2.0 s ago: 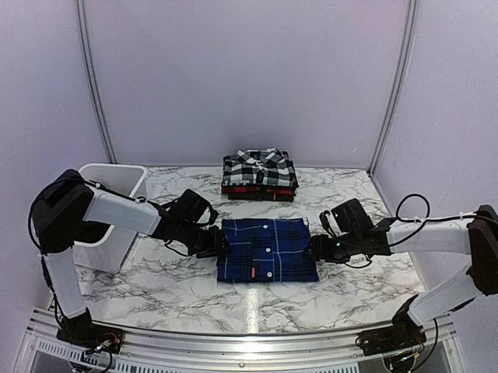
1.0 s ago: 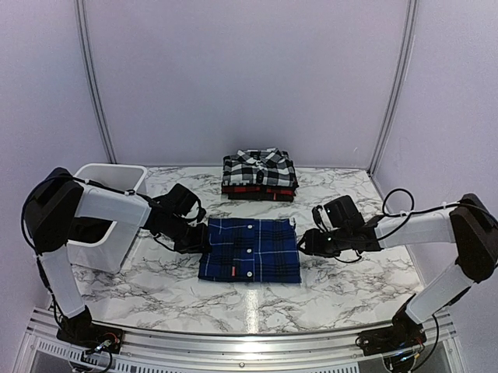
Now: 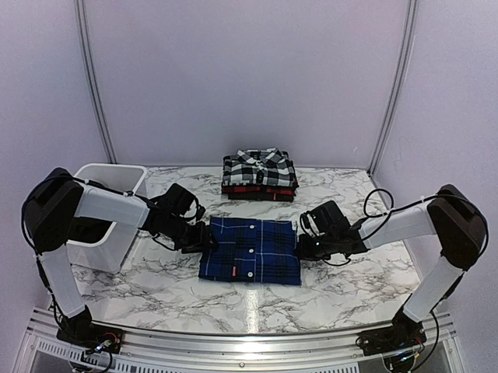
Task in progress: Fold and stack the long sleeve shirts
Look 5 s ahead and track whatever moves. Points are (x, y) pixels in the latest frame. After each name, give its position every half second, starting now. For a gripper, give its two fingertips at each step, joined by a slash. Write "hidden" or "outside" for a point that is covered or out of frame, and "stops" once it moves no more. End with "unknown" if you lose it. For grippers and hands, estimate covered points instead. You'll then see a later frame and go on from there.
blue plaid shirt: (251, 251) (253, 253) (225, 247) (211, 242) (226, 239) (240, 237) (197, 230) (188, 229) (187, 228) (181, 217) (191, 212)
robot's left gripper: (204, 250)/(217, 246) (215, 253)/(216, 253) (190, 239)/(190, 239) (166, 215)/(167, 215) (197, 186)/(198, 186) (270, 235)/(270, 235) (187, 204)/(187, 204) (170, 202)/(171, 202) (171, 203)/(171, 203) (172, 187)/(172, 187) (203, 191)/(203, 191)
robot's right gripper: (296, 252)/(297, 252) (294, 253)/(296, 253) (268, 259)/(272, 259) (234, 255)/(238, 256) (203, 255)/(210, 257) (301, 239)/(313, 242) (296, 239)/(310, 240) (279, 240)/(292, 240) (218, 237)/(227, 238) (214, 242)/(218, 242) (188, 233)/(195, 235)

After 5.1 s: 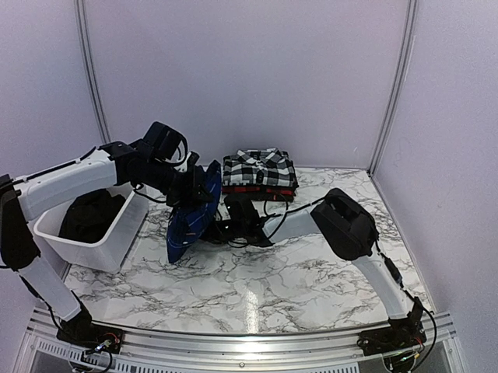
blue plaid shirt: (194, 211) (204, 217) (242, 238) (243, 239) (243, 239) (253, 243) (263, 248) (263, 248) (263, 248) (269, 242) (271, 244)
robot's left gripper: (211, 199)/(211, 199) (230, 202)/(230, 202) (296, 229)/(316, 226) (206, 206)/(226, 201) (191, 235)/(210, 233) (207, 251)/(224, 249) (206, 248)/(224, 245) (213, 224)/(224, 220) (224, 221)/(227, 220) (230, 214)/(230, 214) (232, 222)/(234, 222)
robot's right gripper: (191, 232)/(198, 235) (235, 232)/(242, 236) (312, 207)/(326, 214) (281, 238)/(297, 240) (277, 257)/(289, 258) (297, 268)/(297, 268) (308, 255)/(319, 256) (299, 232)/(310, 233) (301, 228)/(306, 228) (311, 216)/(311, 216) (315, 228)/(316, 228)

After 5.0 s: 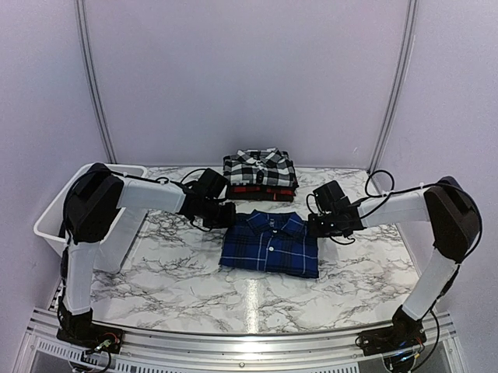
blue plaid shirt: (271, 244) (271, 244) (272, 252) (273, 263) (269, 285) (267, 301) stops
robot's left gripper: (233, 223)/(234, 222) (215, 203)/(230, 201) (202, 199)/(222, 195) (204, 200)/(223, 196) (203, 209)/(222, 205) (208, 192)/(227, 189) (221, 198)/(231, 197) (223, 196)/(233, 196) (225, 197)/(234, 197) (232, 196)/(234, 196) (232, 204)/(232, 204)
robot's right gripper: (315, 228)/(315, 228) (284, 209)/(302, 208) (252, 241)/(272, 236) (248, 268)/(270, 262) (237, 292)/(263, 286) (282, 197)/(302, 202) (294, 195)/(303, 198) (291, 195)/(299, 197) (288, 200)/(296, 202) (283, 195)/(290, 197) (286, 203)/(286, 203)

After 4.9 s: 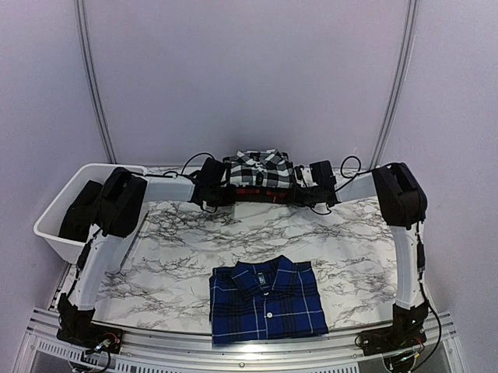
blue plaid shirt: (267, 301) (267, 301) (267, 301) (267, 301) (267, 301) (267, 301) (267, 301) (265, 301) (265, 290) (263, 241) (255, 190)
stack of folded checkered shirts: (259, 177) (257, 202) (256, 214) stops
robot's left gripper: (233, 199)/(233, 199) (228, 224)/(228, 224) (222, 240)/(224, 240) (205, 246)/(223, 242) (198, 292)/(217, 290) (206, 304)/(222, 301) (216, 303)/(225, 301) (225, 304)/(225, 304) (226, 289)/(226, 289) (226, 235)/(226, 235) (221, 177)/(221, 177)
robot's right gripper: (286, 199)/(286, 199) (287, 224)/(287, 224) (288, 237)/(294, 238) (302, 233)/(320, 236) (302, 283)/(321, 281) (305, 294)/(328, 292) (304, 297)/(313, 297) (302, 300)/(302, 300) (302, 283)/(302, 283) (294, 230)/(294, 230) (291, 182)/(291, 182)

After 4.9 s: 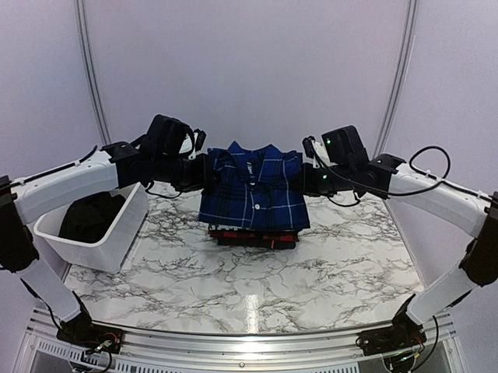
blue plaid shirt: (254, 189) (256, 197) (256, 200) (256, 200) (264, 198) (277, 195) (295, 191) (304, 189) (308, 187) (313, 183) (327, 174)
stack of folded checkered shirts: (254, 217) (254, 217) (254, 217) (254, 217) (262, 216) (274, 213) (295, 209) (306, 208) (308, 208) (312, 204) (324, 194)
robot's left gripper: (220, 179)/(220, 179) (220, 188)/(220, 188) (197, 194)/(220, 188) (170, 208)/(196, 203) (182, 226)/(208, 222) (207, 222)/(233, 218) (246, 217)/(272, 211) (202, 203)/(230, 196) (179, 184)/(207, 176) (177, 187)/(205, 180) (177, 188)/(205, 180)
robot's right gripper: (291, 185)/(291, 185) (291, 191)/(291, 192) (289, 186)/(311, 191) (298, 179)/(325, 184) (307, 176)/(334, 181) (312, 173)/(339, 176) (310, 178)/(336, 179) (266, 205)/(292, 202) (234, 227)/(261, 223) (242, 221)/(268, 220) (264, 209)/(288, 212)

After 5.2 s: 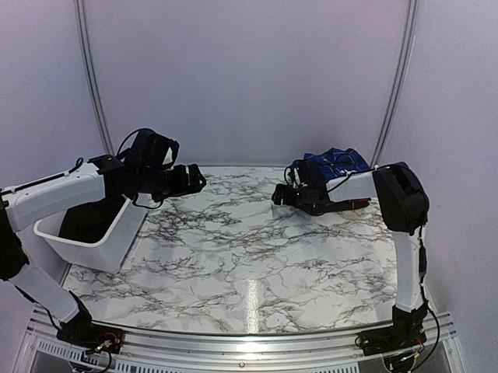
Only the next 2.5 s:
robot's left gripper: (177, 190)/(205, 182) (176, 191)/(204, 183) (175, 191)/(203, 184) (174, 193)/(202, 189) (170, 199)/(197, 197) (166, 196)/(193, 193)
robot's right gripper: (274, 198)/(297, 203) (275, 188)/(296, 193) (271, 169)/(295, 173) (285, 183)/(312, 185) (307, 180)/(336, 184) (306, 184)/(336, 186)

